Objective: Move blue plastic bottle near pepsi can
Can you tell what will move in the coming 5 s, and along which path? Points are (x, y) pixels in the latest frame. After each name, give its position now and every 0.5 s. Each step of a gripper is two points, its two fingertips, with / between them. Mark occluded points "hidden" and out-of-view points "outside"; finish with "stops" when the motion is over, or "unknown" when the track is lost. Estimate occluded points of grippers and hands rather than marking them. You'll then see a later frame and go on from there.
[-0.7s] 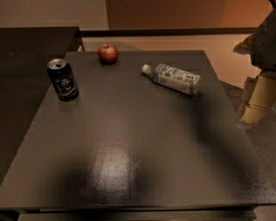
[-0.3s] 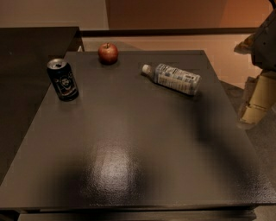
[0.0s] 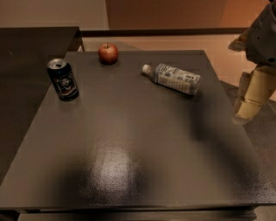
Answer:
blue plastic bottle: (173, 79) (173, 79) (173, 79) (173, 79) (173, 79) (173, 77) (172, 75) (171, 73) (160, 74) (145, 79) (133, 84)
robot gripper: (238, 121)/(237, 101) (216, 109)/(215, 89) (195, 100)/(196, 81) (179, 94)/(182, 75) (172, 92)/(178, 72) (171, 89)/(177, 72) (170, 87)/(177, 73) (168, 85)/(176, 72) (158, 86)/(166, 73) (145, 91)/(152, 77) (134, 97)/(141, 82)

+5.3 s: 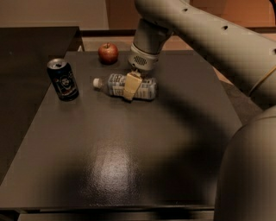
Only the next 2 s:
blue plastic bottle: (127, 87) (118, 86) (114, 86) (112, 87) (111, 87)
robot gripper: (128, 100)/(134, 84) (120, 100)/(126, 84) (114, 101)/(121, 83) (110, 102)/(117, 81) (105, 104)/(113, 79)

